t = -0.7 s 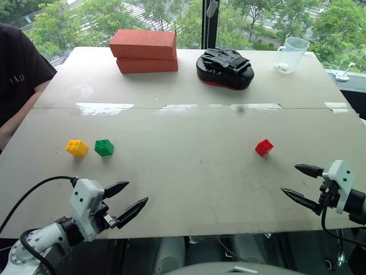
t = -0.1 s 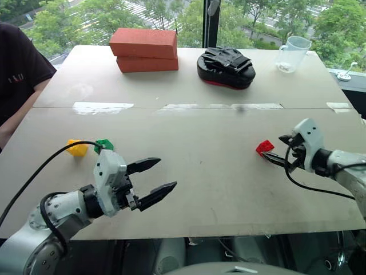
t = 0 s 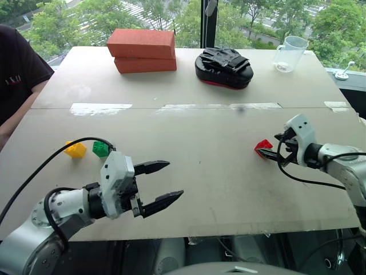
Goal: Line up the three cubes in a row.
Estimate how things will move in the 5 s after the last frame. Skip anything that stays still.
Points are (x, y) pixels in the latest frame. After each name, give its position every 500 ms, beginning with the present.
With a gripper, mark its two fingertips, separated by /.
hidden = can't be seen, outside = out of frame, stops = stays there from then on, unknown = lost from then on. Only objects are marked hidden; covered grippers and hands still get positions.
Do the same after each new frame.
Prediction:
red cube: (264, 147) (246, 145) (227, 142) (212, 141) (212, 144) (212, 144) (213, 144) (213, 144) stops
green cube: (102, 148) (101, 149) (100, 150) (99, 150) (99, 150) (99, 150) (98, 150) (103, 148) (135, 137) (172, 142) (182, 145)
left gripper: (170, 163)/(184, 191) (163, 166)/(178, 194) (155, 170)/(171, 198) (148, 174)/(166, 201) (147, 175)/(166, 202) (134, 168)/(155, 189) (105, 156)/(132, 163) (87, 142)/(115, 139) (138, 132)/(149, 136) (180, 138)/(182, 148) (190, 142)/(190, 151)
right gripper: (274, 136)/(257, 150) (249, 136)/(239, 149) (224, 136)/(220, 149) (204, 137)/(206, 149) (204, 139)/(205, 152) (200, 130)/(202, 152) (206, 126)/(207, 156) (221, 126)/(216, 162) (236, 128)/(225, 159) (251, 142)/(241, 173) (255, 147)/(244, 177)

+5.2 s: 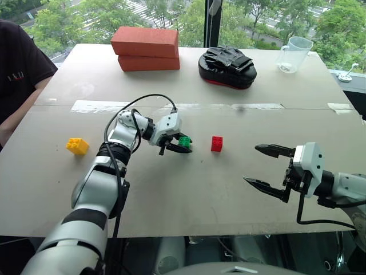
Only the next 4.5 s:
yellow cube: (77, 146) (76, 146) (74, 149) (87, 142) (116, 135) (149, 134) (155, 143) (152, 145) (150, 146) (148, 148)
left gripper: (192, 142)/(193, 151) (185, 131)/(185, 148) (123, 123)/(135, 133) (68, 141)/(92, 139) (116, 131)/(129, 135) (161, 131)/(164, 140) (167, 142)/(168, 151) (162, 141)/(163, 152) (151, 135)/(154, 151) (132, 137)/(142, 154)
right gripper: (254, 147)/(243, 178) (253, 148)/(241, 179) (240, 144)/(232, 177) (230, 143)/(224, 177) (236, 145)/(228, 178) (241, 150)/(232, 182) (244, 155)/(234, 187) (244, 154)/(234, 186) (244, 155)/(235, 187) (252, 157)/(242, 188)

